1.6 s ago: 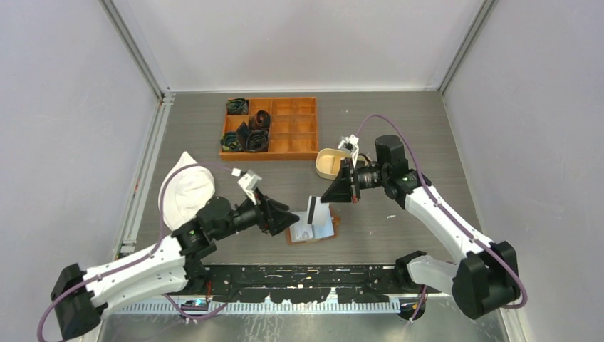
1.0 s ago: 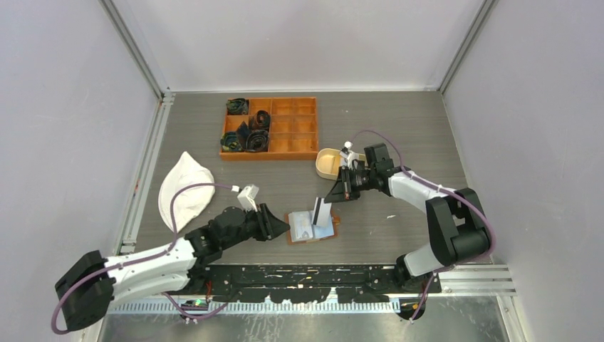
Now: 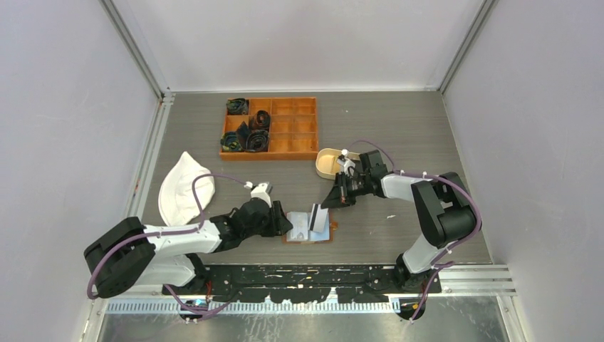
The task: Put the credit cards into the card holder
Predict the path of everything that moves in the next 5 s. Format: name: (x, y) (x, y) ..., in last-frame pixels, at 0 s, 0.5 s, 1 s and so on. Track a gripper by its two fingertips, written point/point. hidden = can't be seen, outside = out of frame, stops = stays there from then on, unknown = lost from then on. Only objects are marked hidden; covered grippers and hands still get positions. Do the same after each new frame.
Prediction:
robot's right gripper: (322, 206)/(322, 206) (322, 207)/(322, 207) (324, 206)/(324, 206) (322, 213)/(322, 213) (323, 207)/(323, 207) (323, 209)/(323, 209) (322, 211)/(322, 211) (323, 215)/(323, 215) stops

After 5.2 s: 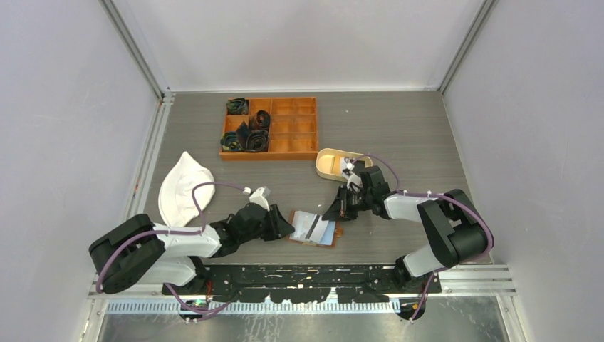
robot's left gripper: (287, 229)/(294, 229) (287, 229)/(294, 229) (289, 229)/(295, 228) (291, 228)/(297, 227) (293, 227)/(301, 226) (282, 229)/(290, 229) (326, 233)/(329, 234) (328, 230)/(333, 232) (321, 227)/(328, 230) (318, 224)/(326, 228) (315, 222)/(323, 226)

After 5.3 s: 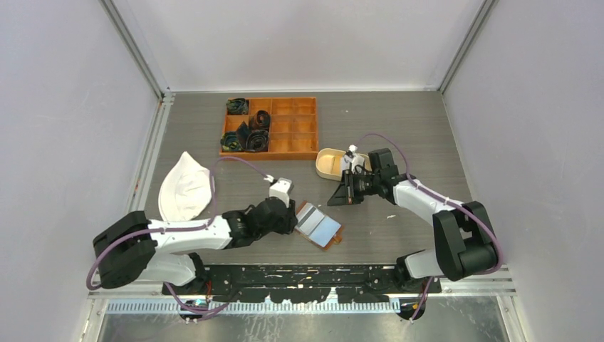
robot's left gripper: (289, 217)/(297, 219) (278, 212)/(286, 213) (287, 215)/(294, 216) (293, 222)/(299, 222) (290, 227)/(296, 227) (292, 227)/(298, 227) (298, 226)/(304, 226) (298, 226)/(304, 226) (294, 228)/(300, 228) (280, 232)/(287, 233) (273, 220)/(289, 223)
robot's right gripper: (328, 203)/(329, 204) (325, 219)/(325, 219) (325, 223)/(325, 223) (324, 219)/(324, 219) (323, 213)/(325, 213) (323, 219)/(328, 219) (320, 220)/(325, 221) (317, 220)/(321, 221) (315, 220)/(319, 220) (315, 217)/(319, 217) (334, 181)/(341, 177)

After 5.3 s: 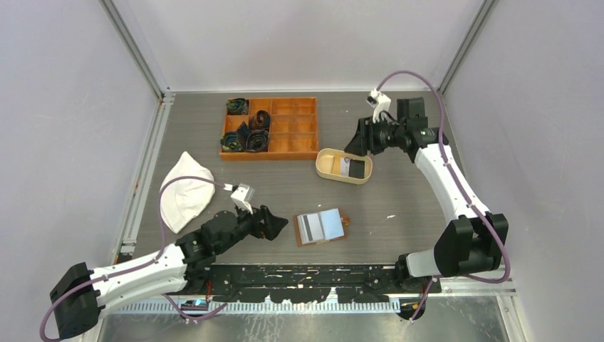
black card: (357, 168) (357, 168) (357, 168) (352, 168) (345, 167) (332, 164) stops
robot's left gripper: (269, 212)/(287, 219) (255, 199)/(277, 206) (249, 196)/(271, 203) stops
robot's right gripper: (345, 150)/(355, 147) (355, 150)/(357, 150) (362, 165)/(363, 165) (366, 168)/(366, 168) (358, 167)/(358, 167) (342, 161)/(344, 161) (339, 158)/(345, 160) (333, 160)/(338, 163) (328, 158)/(332, 161) (332, 158)/(337, 161) (341, 160)/(354, 162)

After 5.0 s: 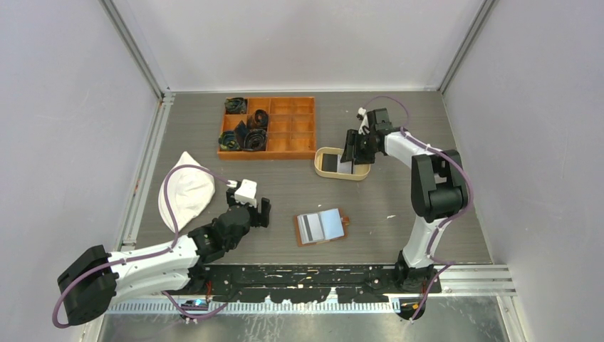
beige oval tray: (342, 163) (342, 163) (338, 165) (335, 166) (335, 166) (335, 166) (335, 166) (335, 166) (333, 167) stops
black card: (329, 162) (329, 162) (325, 165) (321, 167) (321, 167) (321, 167) (321, 167) (320, 167) (318, 167) stops
silver card with black stripe: (343, 165) (344, 165) (341, 165) (337, 165) (337, 165) (337, 165) (337, 165) (335, 166) (333, 167) (329, 166) (328, 166)
robot's left gripper: (249, 198)/(270, 204) (249, 198)/(270, 204) (249, 198)/(271, 204) (250, 197)/(271, 203) (250, 197)/(271, 203) (250, 197)/(271, 203) (264, 191)/(282, 195) (297, 172)/(310, 170) (306, 171)/(309, 170) (302, 170)/(304, 169) (302, 170)/(304, 169)
robot's right gripper: (341, 161)/(354, 163) (337, 162)/(351, 164) (338, 154)/(346, 161) (334, 151)/(339, 157) (332, 161)/(344, 164) (339, 162)/(351, 162) (334, 165)/(345, 167) (332, 164)/(342, 167) (331, 163)/(340, 167) (328, 154)/(334, 159) (328, 154)/(332, 158)

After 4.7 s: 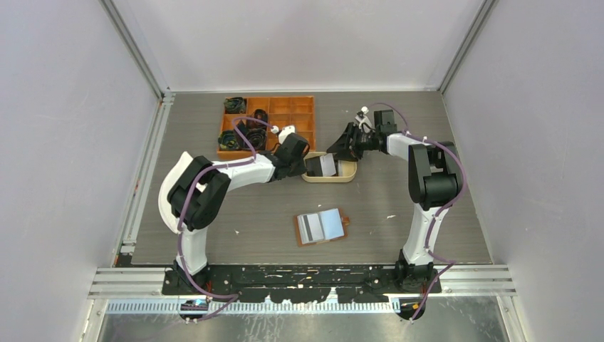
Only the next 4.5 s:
robot's left gripper: (302, 170)/(304, 169) (302, 170)/(304, 169) (304, 172)/(306, 171) (305, 172)/(307, 172) (306, 173)/(310, 173) (299, 165)/(310, 165) (272, 192)/(283, 193) (261, 203)/(271, 204) stops
robot's right gripper: (327, 152)/(332, 158) (328, 155)/(331, 158) (324, 160)/(327, 163) (330, 163)/(334, 165) (330, 168)/(331, 169) (333, 163)/(334, 163) (331, 160)/(332, 161) (330, 159)/(332, 161) (331, 160)/(333, 162) (336, 162)/(338, 163)

